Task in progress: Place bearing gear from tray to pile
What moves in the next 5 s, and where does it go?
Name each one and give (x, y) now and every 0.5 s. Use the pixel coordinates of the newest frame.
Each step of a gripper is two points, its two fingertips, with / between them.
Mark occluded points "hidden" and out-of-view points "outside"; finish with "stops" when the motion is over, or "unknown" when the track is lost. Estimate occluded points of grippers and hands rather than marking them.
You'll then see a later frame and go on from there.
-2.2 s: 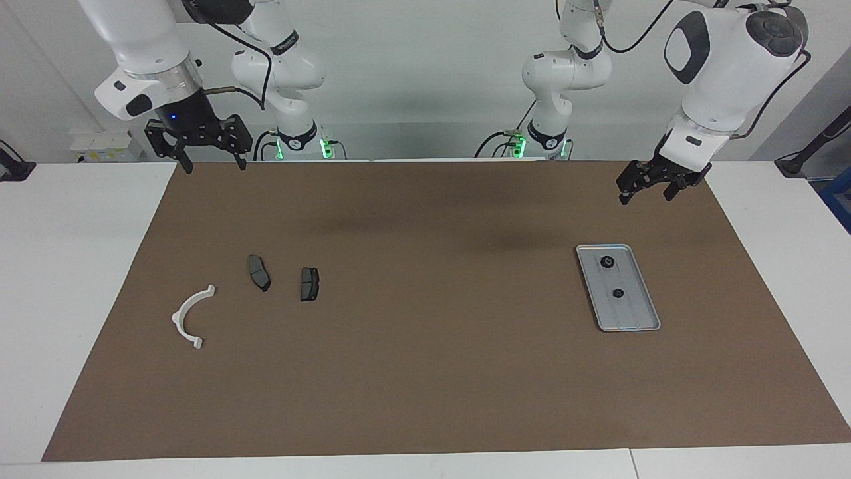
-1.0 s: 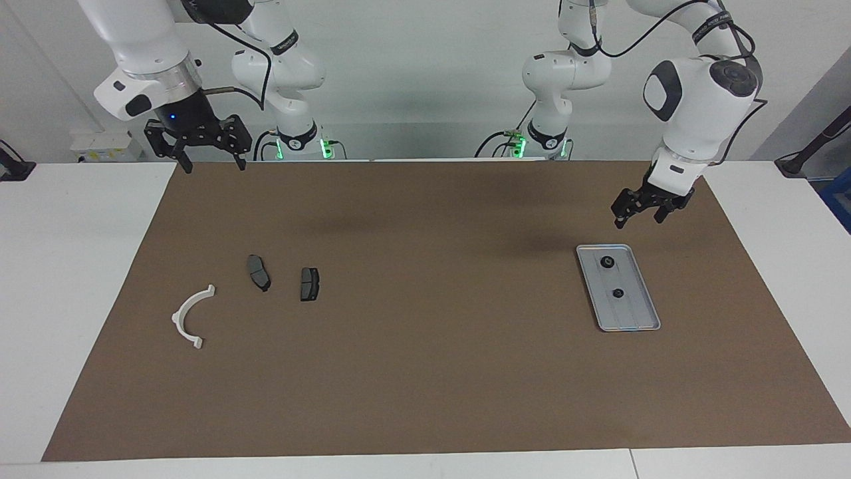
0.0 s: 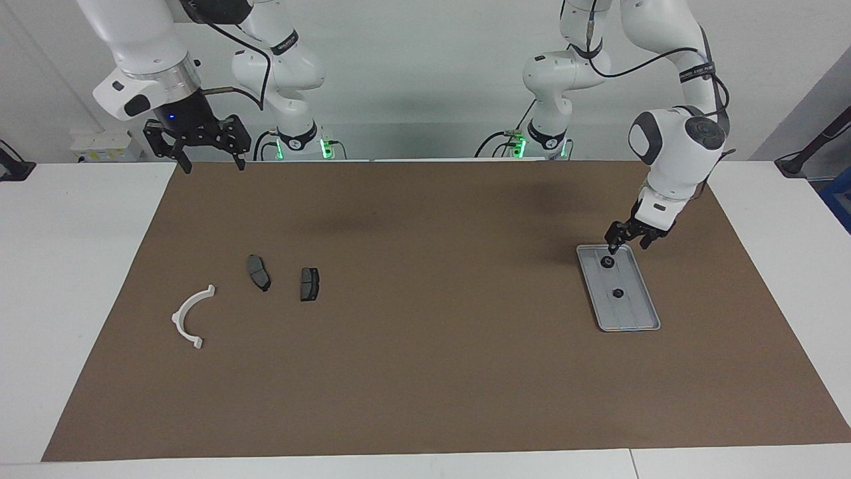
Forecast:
larger black bearing gear: (606, 262) (606, 262) (606, 262) (606, 262) (606, 262) (606, 262) (601, 263) (556, 267) (479, 269) (458, 276) (460, 277)
robot's left gripper: (615, 253)/(642, 248) (603, 260)/(629, 255) (597, 262)/(623, 258) (597, 262)/(620, 258) (596, 263)/(618, 259) (597, 263)/(616, 260) (601, 263)/(612, 261) (551, 271)/(563, 267) (462, 272)/(473, 267) (451, 280)/(462, 275) (453, 280)/(463, 275)

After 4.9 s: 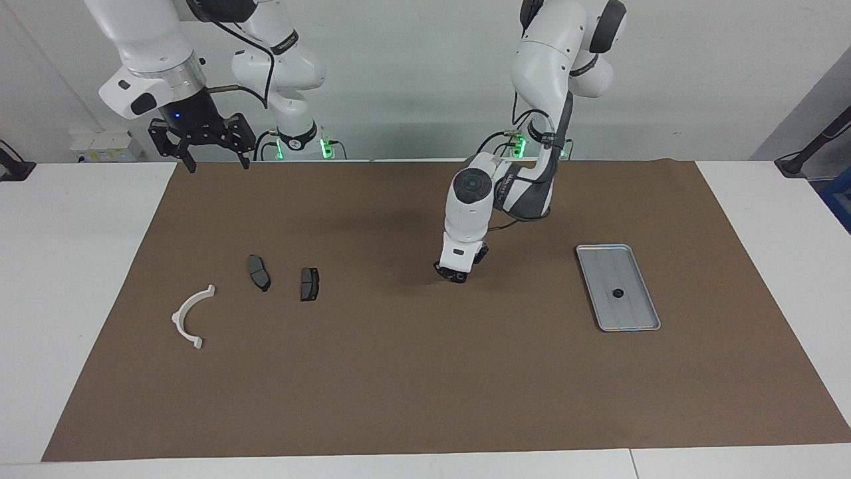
robot's left gripper: (453, 280)/(463, 275) (457, 284)/(482, 270) (542, 286)/(574, 273) (600, 288)/(632, 280) (605, 291)/(629, 286) (610, 293)/(634, 289) (610, 295)/(631, 292) (609, 296)/(629, 292) (611, 297)/(628, 294) (612, 297)/(623, 296) (614, 292)/(622, 290)
robot's right gripper: (195, 169)/(245, 166) (196, 169)/(245, 166) (233, 170)/(281, 169) (351, 179)/(394, 183) (409, 230)/(446, 240) (437, 264)/(471, 276) (442, 269)/(475, 281) (449, 266)/(482, 278) (446, 273)/(478, 286) (448, 277)/(478, 288) (452, 280)/(473, 288)

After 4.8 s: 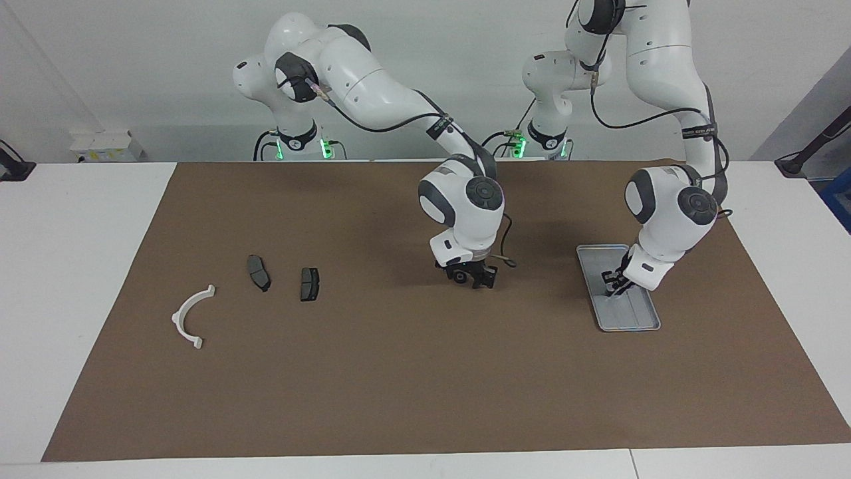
larger black bearing gear: (460, 277) (460, 277) (445, 279) (367, 261) (255, 287) (255, 322) (260, 334) (263, 340) stops
smaller black bearing gear: (616, 291) (617, 282) (595, 282) (521, 279) (460, 280) stops
robot's left gripper: (612, 294)/(620, 293) (616, 286)/(625, 284) (597, 285)/(605, 282) (516, 280)/(524, 276) (460, 284)/(467, 280) (461, 288)/(468, 284) (460, 289)/(468, 285) (468, 296)/(496, 279) (597, 248)/(628, 232) (635, 206)/(670, 194) (638, 211)/(672, 199)
robot's right gripper: (451, 279)/(475, 288) (455, 282)/(469, 288) (435, 283)/(449, 290) (356, 259)/(375, 262) (253, 297)/(274, 295) (253, 331)/(271, 329) (253, 346)/(271, 345) (245, 340)/(283, 336) (305, 289)/(345, 294) (393, 252)/(428, 268) (442, 257)/(473, 275)

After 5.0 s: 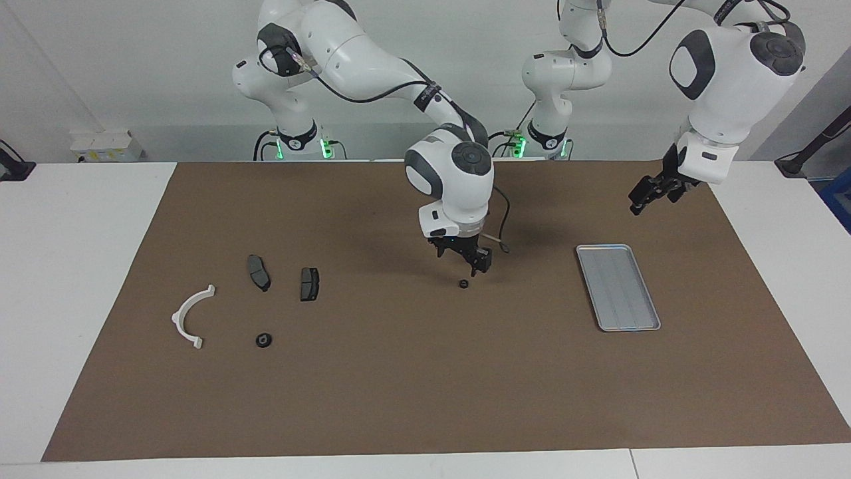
smaller black bearing gear: (463, 283) (463, 283) (463, 283) (463, 283) (461, 284) (419, 291) (285, 311) (225, 345) (229, 359) stops
robot's left gripper: (638, 211)/(672, 199) (638, 212)/(672, 200) (635, 208)/(669, 196) (631, 194)/(666, 183) stops
robot's right gripper: (442, 257)/(473, 274) (445, 270)/(475, 287) (449, 271)/(479, 288) (450, 276)/(478, 291) (462, 283)/(470, 287) (430, 286)/(439, 290) (283, 305)/(295, 305) (215, 345)/(227, 343) (227, 362)/(238, 360) (213, 347)/(254, 340) (201, 271)/(253, 264)

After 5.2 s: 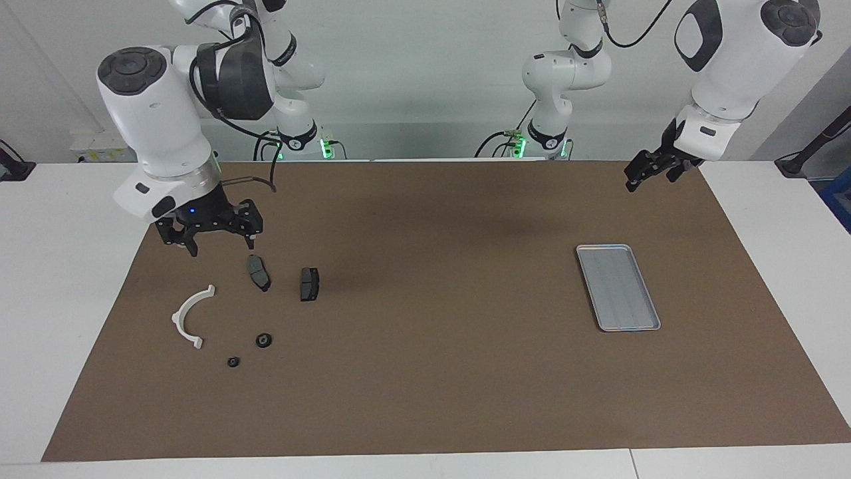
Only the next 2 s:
robot's right gripper: (197, 253)/(249, 246) (205, 215)/(257, 209) (200, 188)/(250, 183) (197, 176)/(247, 172) (196, 175)/(245, 172)

